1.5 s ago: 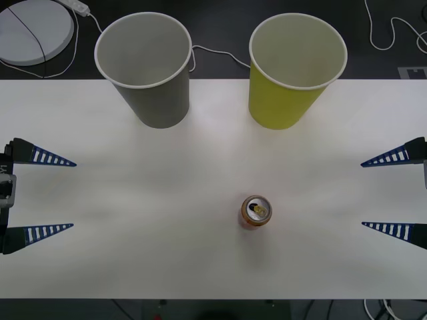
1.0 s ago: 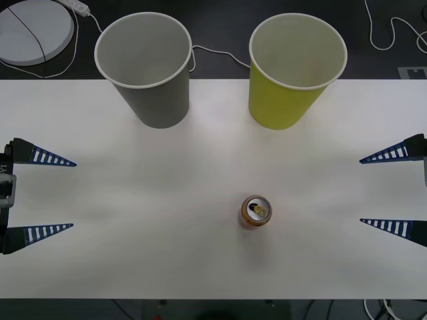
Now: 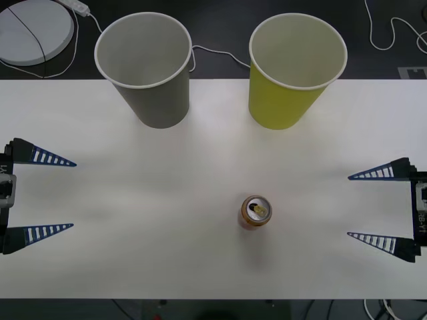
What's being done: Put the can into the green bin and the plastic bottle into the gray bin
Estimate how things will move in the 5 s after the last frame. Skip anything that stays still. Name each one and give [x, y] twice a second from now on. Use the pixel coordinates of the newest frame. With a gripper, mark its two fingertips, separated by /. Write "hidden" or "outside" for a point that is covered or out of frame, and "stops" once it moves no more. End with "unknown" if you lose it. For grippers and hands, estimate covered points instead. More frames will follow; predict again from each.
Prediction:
gold and red Coca-Cola can: [255, 213] [255, 213] [255, 213] [255, 213] [255, 213] [255, 213] [255, 213] [255, 213] [258, 211] [273, 207] [296, 203]
robot's right gripper: [350, 233]/[350, 181] [336, 240]/[338, 190] [317, 239]/[320, 192] [297, 239]/[300, 194] [273, 237]/[277, 194] [254, 236]/[260, 193] [240, 238]/[247, 195] [242, 225]/[246, 203] [245, 217]/[246, 207] [261, 213]/[263, 203] [285, 208]/[287, 198]

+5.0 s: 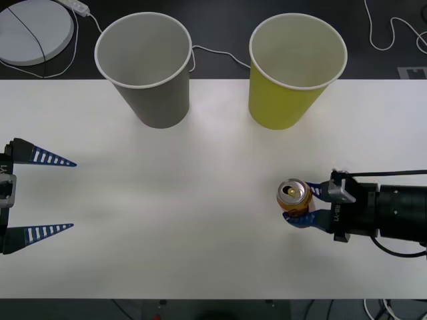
gold and red Coca-Cola can: [296, 203] [326, 181] [356, 160] [377, 119] [368, 71] [350, 46] [327, 30] [316, 27] [288, 79] hidden hidden
robot's right gripper: [285, 208]/[287, 198] [308, 194]/[312, 184] [340, 171]/[345, 161] [362, 126]/[367, 117] [348, 81]/[354, 72] [333, 54]/[339, 47] [311, 40]/[318, 33] [301, 37]/[308, 30] [295, 44]/[319, 16] [323, 37]/[345, 5] [361, 62]/[374, 21]

